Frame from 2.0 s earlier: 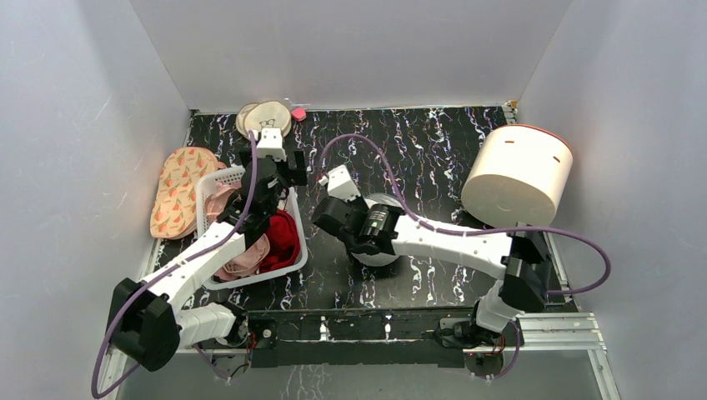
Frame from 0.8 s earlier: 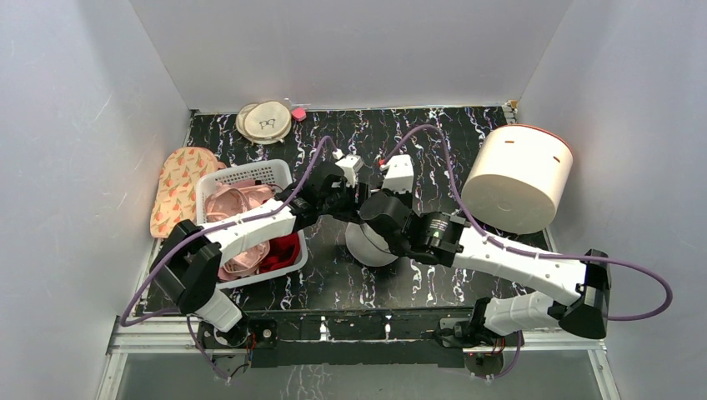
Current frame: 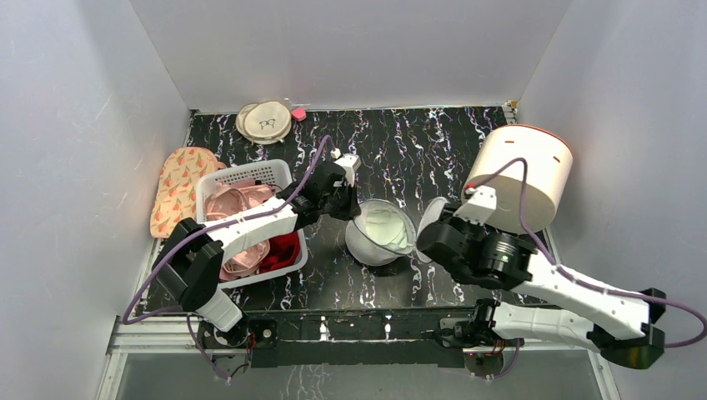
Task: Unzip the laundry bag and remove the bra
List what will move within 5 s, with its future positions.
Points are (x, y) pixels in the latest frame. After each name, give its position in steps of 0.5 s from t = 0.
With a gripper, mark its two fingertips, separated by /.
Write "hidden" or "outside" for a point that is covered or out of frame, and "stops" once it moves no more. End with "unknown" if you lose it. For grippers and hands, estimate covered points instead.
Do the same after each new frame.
pale green bra: (384, 228) (383, 227) (378, 224) (377, 222) (376, 220) (378, 228) (378, 230) (378, 230) (379, 227) (378, 221) (377, 213)
robot's left gripper: (360, 211)/(360, 211) (359, 208)/(359, 208) (355, 203)/(355, 203) (349, 198)/(350, 198) (349, 193)/(371, 211) (369, 224)/(381, 239) (369, 230)/(373, 235) (372, 234)/(373, 236) (375, 230)/(375, 230) (378, 208)/(378, 208) (375, 186)/(375, 186)
robot's right gripper: (438, 225)/(447, 227) (425, 211)/(457, 215) (393, 220)/(420, 219) (403, 235)/(420, 235) (399, 245)/(414, 245) stops

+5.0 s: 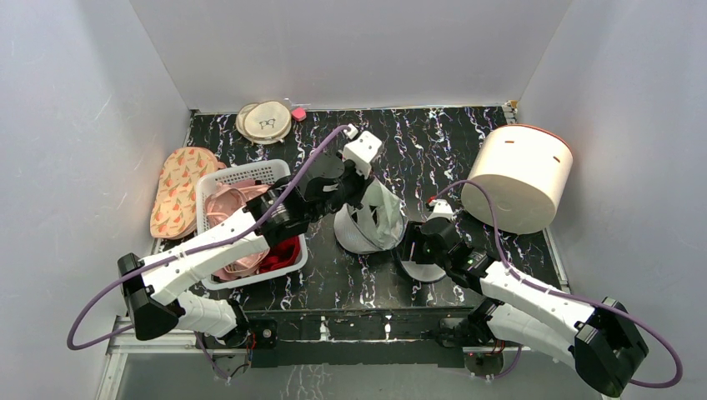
pale green bra: (377, 212) (365, 194) (317, 181) (270, 195) (211, 227) (221, 243) (253, 241) (252, 229) (246, 229) stops
robot's left gripper: (374, 176)/(374, 176) (357, 133)/(357, 133) (302, 111)/(302, 111) (243, 128)/(243, 128) (166, 162)/(166, 162) (248, 194)/(248, 194) (237, 191)/(237, 191) (242, 183)/(242, 183) (232, 200)/(232, 200) (223, 193)/(233, 192) (217, 179)/(248, 176)

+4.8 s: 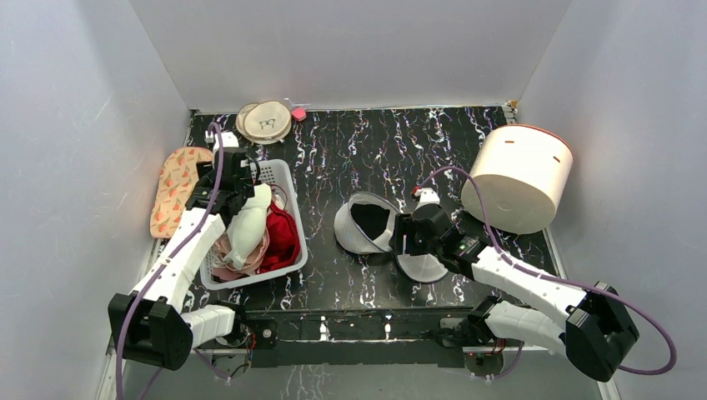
robot's left gripper: (213, 190)/(236, 186) (239, 183)/(267, 179) (253, 233)/(279, 222) (245, 195)/(274, 184) (327, 194)/(347, 195) (385, 222)/(392, 225) (383, 218)/(390, 221) (376, 212)/(387, 214) (380, 217)/(381, 217) (382, 211)/(382, 211) (390, 206)/(390, 206)
robot's right gripper: (391, 243)/(408, 241) (392, 243)/(408, 242) (392, 244)/(409, 242) (393, 243)/(410, 241) (402, 232)/(419, 231) (409, 227)/(427, 228) (407, 232)/(425, 232) (406, 233)/(424, 234) (404, 237)/(421, 238) (396, 245)/(413, 245) (394, 246)/(411, 247)

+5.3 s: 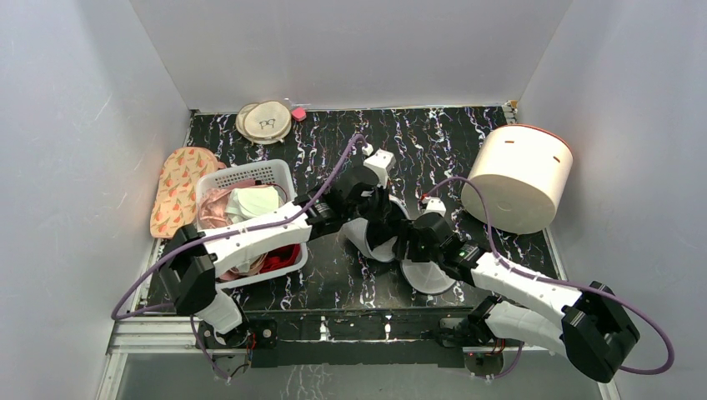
white mesh laundry bag: (398, 244) (399, 241) (399, 257) (397, 259) (397, 259) (397, 259) (397, 259) (397, 259) (397, 259) (393, 253) (379, 240)
black bra: (383, 228) (383, 233) (376, 242) (368, 218) (330, 159) (267, 184) (250, 219) (246, 230) (245, 229) (241, 223) (241, 223)
robot's left gripper: (391, 206)/(391, 206) (392, 220)/(392, 220) (393, 236)/(393, 236) (390, 206)/(390, 206) (363, 151)/(363, 151) (277, 115)/(277, 115) (224, 169)/(224, 169) (248, 214)/(248, 214) (258, 221)/(261, 221) (239, 206)/(269, 200) (239, 200)/(274, 194)
robot's right gripper: (395, 248)/(412, 248) (400, 238)/(418, 239) (397, 233)/(419, 233) (398, 235)/(420, 235) (397, 235)/(420, 235) (396, 235)/(419, 235) (393, 236)/(415, 236) (391, 237)/(413, 237) (386, 241)/(408, 240) (371, 228)/(392, 227) (349, 211)/(369, 209)

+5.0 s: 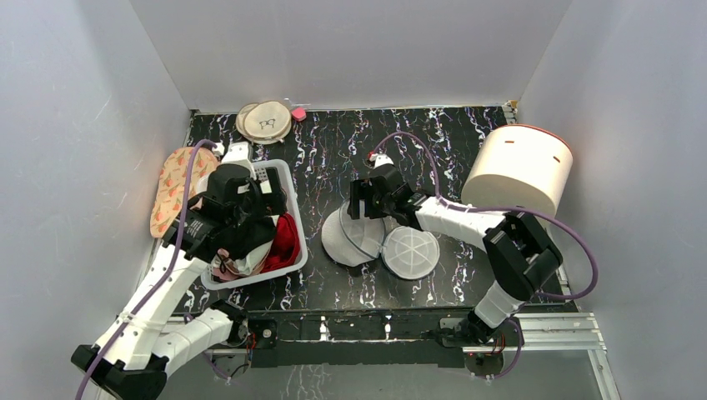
robot's left gripper: (249, 199)/(283, 196) (298, 191)/(326, 194) (379, 237)/(402, 256) (405, 255)/(422, 284) (416, 256)/(429, 281) (418, 254)/(428, 275) (426, 252)/(437, 279) (427, 261)/(430, 268) (425, 265)/(425, 265) (435, 246)/(444, 258) (432, 247)/(442, 257)
robot's right gripper: (350, 210)/(371, 208) (381, 204)/(409, 201) (426, 177)/(460, 178) (451, 177)/(486, 181) (460, 184)/(495, 188) (462, 185)/(496, 190) (470, 185)/(504, 190) (472, 188)/(505, 193) stops

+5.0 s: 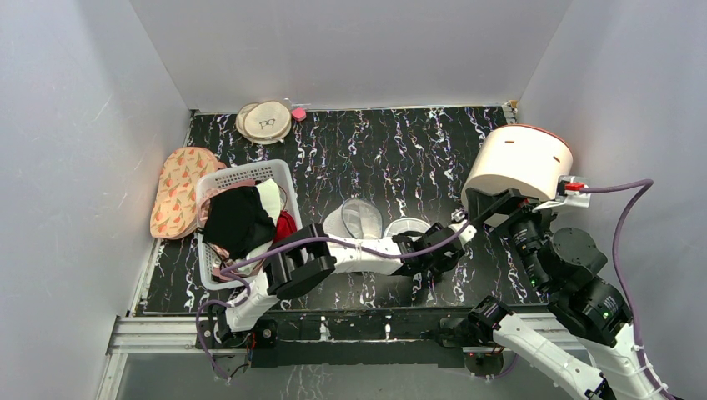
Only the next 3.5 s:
white mesh laundry bag: (379, 234) (379, 233) (377, 225) (383, 222) (384, 223) (375, 226) (363, 227) (362, 229)
robot's left gripper: (432, 247)/(442, 259) (435, 252)/(436, 253) (428, 250)/(428, 250) (429, 221)/(429, 221) (419, 213)/(419, 213) (367, 212)/(367, 212) (347, 220)/(347, 220) (338, 225)/(339, 225)
robot's right gripper: (467, 189)/(500, 194) (467, 189)/(500, 194) (467, 188)/(500, 193) (472, 183)/(504, 188) (466, 182)/(498, 187) (455, 180)/(487, 184) (407, 193)/(439, 192) (389, 204)/(418, 202)

